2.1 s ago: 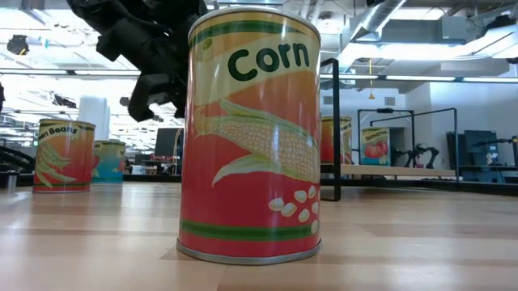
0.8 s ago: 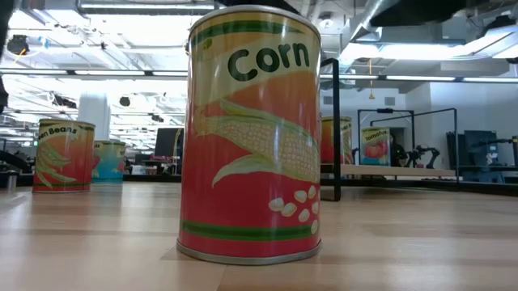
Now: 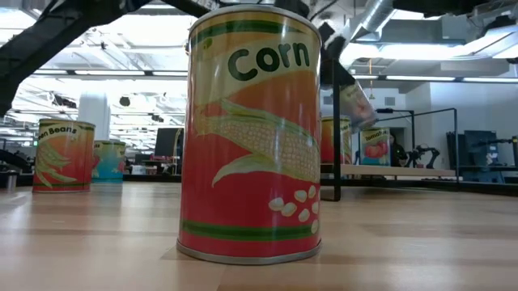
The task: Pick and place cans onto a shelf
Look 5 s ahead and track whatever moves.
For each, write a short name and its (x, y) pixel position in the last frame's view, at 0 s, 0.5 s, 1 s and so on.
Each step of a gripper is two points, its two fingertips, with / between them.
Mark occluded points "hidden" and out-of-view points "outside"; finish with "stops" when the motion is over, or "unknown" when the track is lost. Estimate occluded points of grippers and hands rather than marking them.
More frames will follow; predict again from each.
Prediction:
blue tomatoes can: (354, 105) (354, 125) (354, 137) (354, 141) (359, 142) stops
robot's left gripper: (350, 79)/(350, 79) (354, 100)/(354, 100) (351, 111)/(351, 111) (351, 112)/(351, 112) (353, 110)/(355, 110) (341, 64)/(341, 64) (285, 59)/(285, 59) (228, 60)/(228, 60) (222, 67)/(222, 67) stops
robot's right gripper: (396, 3)/(396, 3) (395, 3)/(395, 3) (395, 3)/(395, 3) (396, 3)/(395, 3) (396, 3)/(395, 3) (396, 29)/(396, 29) (384, 99)/(384, 99) (361, 133)/(361, 133) (362, 143)/(362, 143) (347, 118)/(347, 118) (331, 130)/(331, 130)

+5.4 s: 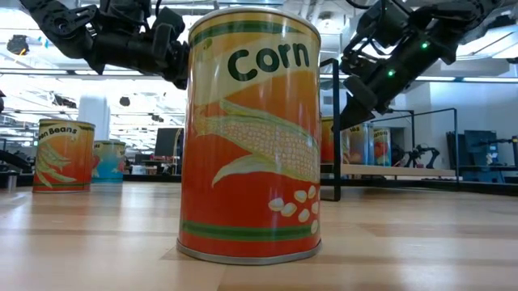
red green beans can: (64, 156) (64, 156) (64, 156) (64, 156) (64, 156) (64, 156) (72, 149) (147, 128) (314, 156) (357, 168) (380, 175)
robot's left gripper: (221, 72)/(221, 72) (220, 77)/(220, 77) (217, 64)/(217, 64) (196, 69)/(196, 69) (126, 70)/(124, 68) (66, 95)/(53, 92) (60, 126)/(51, 127) (161, 50)/(161, 50) (267, 73)/(267, 73) (225, 81)/(225, 81) (203, 113)/(203, 113)
robot's right gripper: (332, 129)/(332, 129) (336, 90)/(336, 90) (354, 24)/(354, 24) (354, 10)/(354, 10) (355, 14)/(355, 14) (354, 16)/(354, 16) (354, 17)/(354, 17) (354, 17)/(354, 17) (353, 19)/(353, 19) (343, 48)/(343, 48) (430, 80)/(430, 80)

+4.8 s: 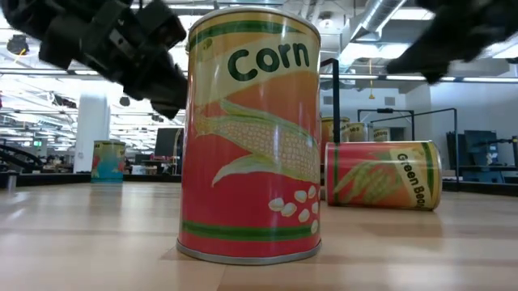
red green beans can: (383, 175) (376, 175) (368, 174) (365, 174) (365, 174) (365, 174) (366, 174) (362, 171) (357, 167) (352, 162) (377, 137)
robot's left gripper: (207, 104)/(207, 104) (203, 119)/(203, 119) (203, 119)/(203, 119) (203, 119)/(203, 119) (202, 119)/(202, 119) (201, 118)/(201, 118) (229, 124)/(229, 124) (296, 159)/(296, 159) (309, 173)/(309, 173) (308, 175)/(308, 175) (311, 152)/(311, 152)
robot's right gripper: (387, 68)/(387, 69) (442, 117)/(440, 129) (430, 155)/(436, 169) (438, 152)/(438, 159) (419, 155)/(413, 165) (397, 148)/(391, 159) (395, 138)/(390, 151) (398, 149)/(395, 164) (385, 153)/(382, 163) (381, 134)/(381, 134) (404, 106)/(404, 107)

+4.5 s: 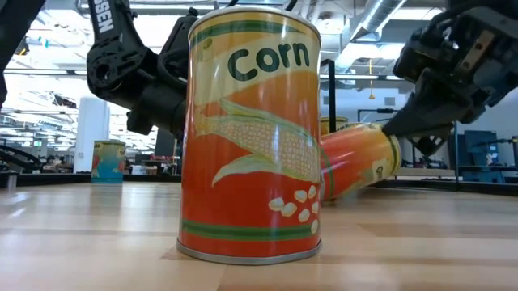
red green beans can: (352, 162) (377, 137) (402, 112) (378, 103) (374, 129) (369, 136) (366, 138) stops
robot's left gripper: (308, 175)/(308, 175) (311, 152)/(311, 152) (264, 115)/(264, 115) (218, 84)/(218, 84) (215, 91)/(215, 91) (215, 93)/(215, 93) (215, 93)/(215, 93) (214, 96)/(214, 96) (217, 99)/(217, 99) (186, 77)/(186, 77) (144, 83)/(144, 83)
robot's right gripper: (381, 134)/(381, 134) (404, 106)/(404, 107) (433, 70)/(433, 70) (395, 73)/(395, 73) (382, 106)/(382, 106) (377, 111)/(376, 110) (371, 112)/(367, 111) (371, 92)/(370, 91) (345, 63)/(345, 64) (356, 33)/(355, 34) (364, 1)/(364, 1)

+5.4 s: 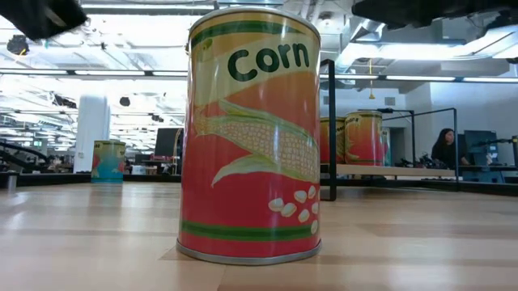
blue peaches can: hidden hidden hidden hidden (197, 77) (256, 90) (298, 122) (302, 154) (308, 157) stops
robot's left gripper: (38, 38)/(32, 33) outside outside outside (67, 30)/(67, 30) (240, 29)/(240, 29) (290, 72)/(290, 72) (299, 98)/(299, 98) (302, 64)/(299, 60) (224, 21)/(224, 20) (195, 67)/(194, 67)
robot's right gripper: (355, 9)/(354, 10) (346, 22)/(346, 22) (341, 27)/(341, 27) (341, 27)/(341, 27) (342, 29)/(341, 30) (349, 21)/(348, 21) (351, 19)/(351, 19) (351, 19)/(351, 20) (352, 21)/(351, 21) (358, 8)/(358, 9) (346, 46)/(340, 52)

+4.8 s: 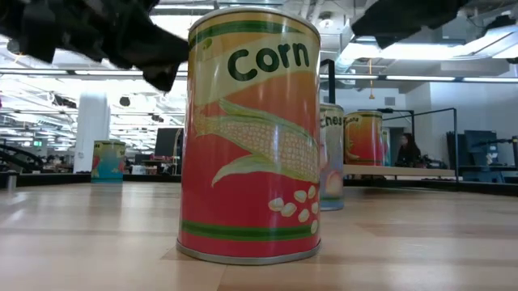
blue peaches can: (309, 157) (309, 157) (305, 157) (358, 104) (446, 100) (418, 123) (396, 135) (386, 142) stops
robot's left gripper: (195, 50)/(195, 50) (194, 71)/(194, 71) (193, 79)/(193, 79) (193, 77)/(193, 77) (194, 76)/(194, 76) (197, 78)/(197, 78) (199, 84)/(199, 84) (199, 84)/(199, 84) (203, 89)/(203, 89) (200, 119)/(200, 119) (135, 122)/(135, 123)
robot's right gripper: (356, 33)/(354, 35) (328, 73)/(320, 80) (317, 126)/(314, 125) (360, 55)/(359, 55) (441, 64)/(441, 64) (404, 99)/(404, 99) (382, 116)/(382, 116) (376, 121)/(376, 121) (369, 97)/(371, 96) (353, 70)/(353, 70) (344, 57)/(344, 58)

